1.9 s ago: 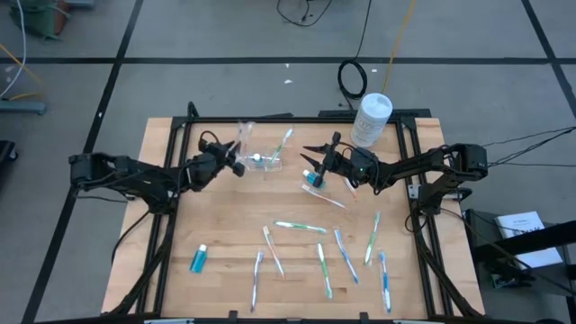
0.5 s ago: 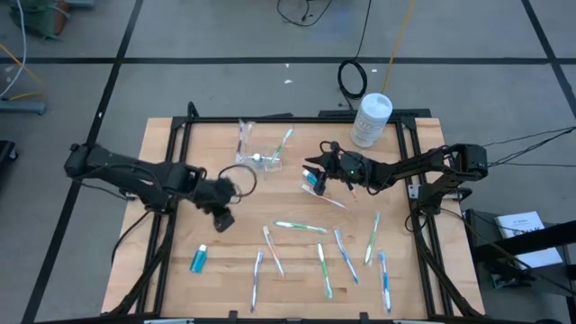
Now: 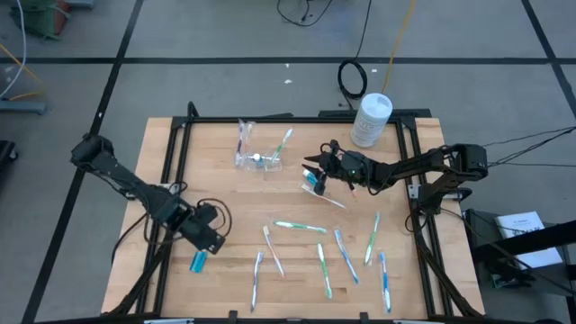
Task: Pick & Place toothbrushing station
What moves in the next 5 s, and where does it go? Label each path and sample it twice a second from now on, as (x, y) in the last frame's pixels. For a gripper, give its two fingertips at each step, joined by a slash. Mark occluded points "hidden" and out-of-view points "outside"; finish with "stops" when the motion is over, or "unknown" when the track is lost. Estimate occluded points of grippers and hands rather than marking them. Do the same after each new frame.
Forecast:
blue mouthwash bottle: (199, 259) (199, 259) (204, 256) (229, 240) (248, 179) (256, 149) (261, 149) stops
robot's left gripper: (208, 238)/(215, 243) (198, 245)/(206, 249) (201, 248)/(206, 251) (233, 229)/(236, 232) (248, 160)/(252, 164) (259, 137)/(264, 139) (261, 138)/(266, 141) (261, 140)/(269, 144) (258, 133)/(265, 140) (251, 156)/(257, 163) (254, 158)/(260, 165)
robot's right gripper: (302, 164)/(304, 158) (302, 164)/(304, 158) (302, 163)/(304, 158) (302, 163)/(304, 158) (303, 165)/(305, 159) (303, 165)/(305, 160) (303, 166)/(306, 161) (304, 167)/(306, 161) (305, 167)/(307, 162) (327, 163)/(331, 159) (332, 165)/(336, 162)

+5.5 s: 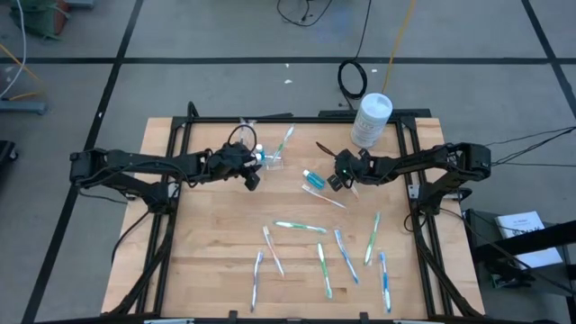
orange and white toothbrush: (347, 180) (345, 179) (307, 158) (281, 150) (269, 148) (276, 149) (285, 149) stops
robot's left gripper: (255, 158)/(262, 165) (255, 158)/(262, 165) (259, 158)/(265, 166) (245, 146)/(251, 154) (241, 147)/(247, 155) (241, 153)/(247, 161) (241, 153)/(247, 160) (240, 153)/(247, 160) (244, 159)/(250, 167) (257, 176)/(261, 184) (262, 180)/(266, 188)
robot's right gripper: (336, 168)/(340, 165) (331, 170)/(332, 169) (301, 152)/(302, 151) (271, 145)/(272, 145) (264, 137)/(264, 137) (273, 143)/(274, 142) (287, 148)/(287, 147) (284, 157)/(287, 151) (306, 156)/(310, 148) (326, 178)/(330, 171) (346, 209)/(350, 203)

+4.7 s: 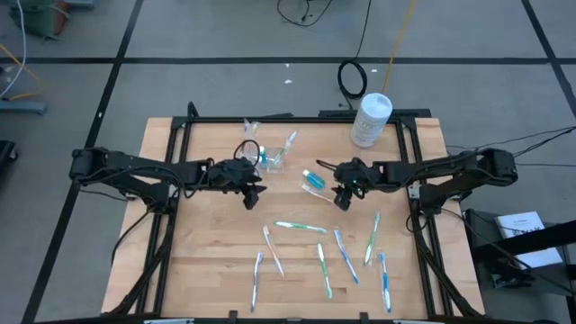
blue and white toothbrush: (385, 283) (385, 283) (385, 283) (386, 283) (385, 274) (359, 239) (331, 194) (294, 163) (280, 148) (280, 154) (281, 153)
green and white toothbrush: (372, 238) (372, 238) (372, 238) (372, 238) (364, 238) (362, 237) stops
robot's left gripper: (262, 180)/(266, 188) (263, 177)/(268, 185) (272, 165)/(276, 174) (274, 151)/(278, 159) (273, 152)/(278, 161) (273, 153)/(277, 162) (273, 153)/(278, 162) (262, 145)/(266, 154) (253, 139)/(259, 149) stops
robot's right gripper: (332, 188)/(335, 181) (368, 233)/(374, 228) (389, 262)/(397, 259) (386, 270)/(394, 266) (379, 261)/(379, 261) (356, 231)/(356, 231) (331, 184)/(332, 184) (298, 160)/(298, 160) (283, 141)/(283, 141) (283, 149)/(283, 149) (285, 153)/(285, 153)

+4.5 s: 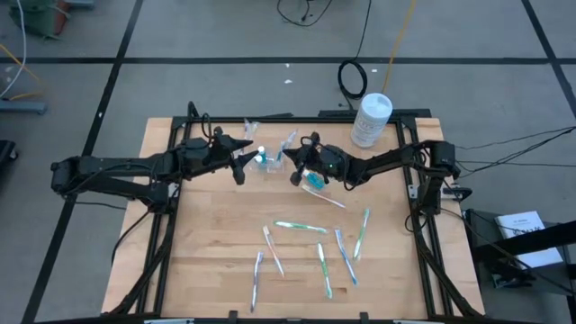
mint green toothbrush: (300, 227) (300, 227) (300, 227) (300, 227) (300, 227) (300, 227) (300, 227) (289, 207) (270, 172) (253, 145) (246, 138)
robot's left gripper: (253, 141)/(258, 151) (253, 141)/(258, 151) (253, 146)/(258, 155) (266, 183)/(268, 192) (282, 199)/(283, 209) (303, 210)/(302, 222) (313, 221)/(312, 232) (308, 222)/(308, 223) (290, 181)/(290, 182) (255, 140)/(255, 141) (245, 132)/(245, 132)
robot's right gripper: (283, 150)/(283, 150) (285, 153)/(285, 153) (287, 159)/(290, 153) (307, 173)/(310, 165) (313, 175)/(315, 167) (316, 177)/(318, 169) (330, 183)/(333, 175) stops

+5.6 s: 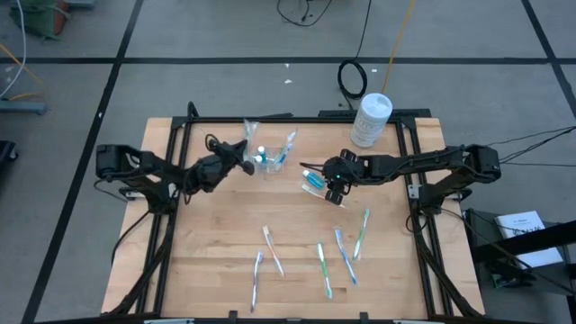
purple and white toothbrush: (256, 282) (256, 282) (256, 282) (256, 282) (256, 282) (256, 282) (255, 281) (254, 280) (253, 279) (253, 256) (255, 202)
robot's left gripper: (247, 141)/(248, 141) (244, 150)/(245, 150) (242, 146)/(248, 149) (241, 155)/(249, 160) (263, 184)/(265, 194) (276, 213)/(280, 224) (280, 224)/(286, 235) (260, 247)/(267, 256) (252, 264)/(260, 271) (256, 259)/(257, 260) (262, 200)/(262, 201)

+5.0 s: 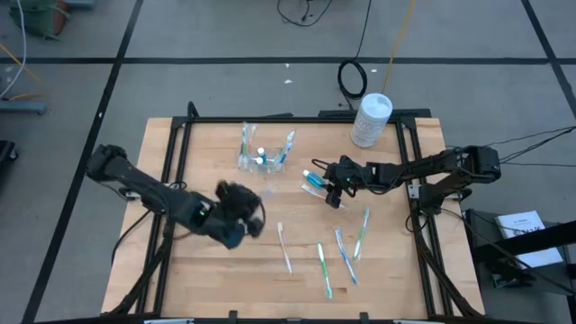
purple and white toothbrush: (255, 202) (259, 159) (273, 151) (275, 151) (275, 152) (276, 157) (276, 156) (277, 149) stops
robot's left gripper: (262, 200)/(262, 201) (253, 151)/(255, 153) (272, 135)/(272, 136) (278, 144)/(278, 144) (276, 151)/(277, 153) (276, 151)/(278, 153) (275, 152)/(280, 158) (271, 155)/(279, 165) (272, 160)/(279, 171) stops
robot's right gripper: (320, 185)/(322, 178) (320, 185)/(322, 178) (320, 185)/(322, 178) (316, 183)/(318, 176) (316, 183)/(318, 176) (314, 182)/(316, 174) (313, 181)/(315, 174) (319, 194)/(321, 187) (362, 224)/(367, 220) (362, 224)/(369, 221) (352, 221)/(353, 221)

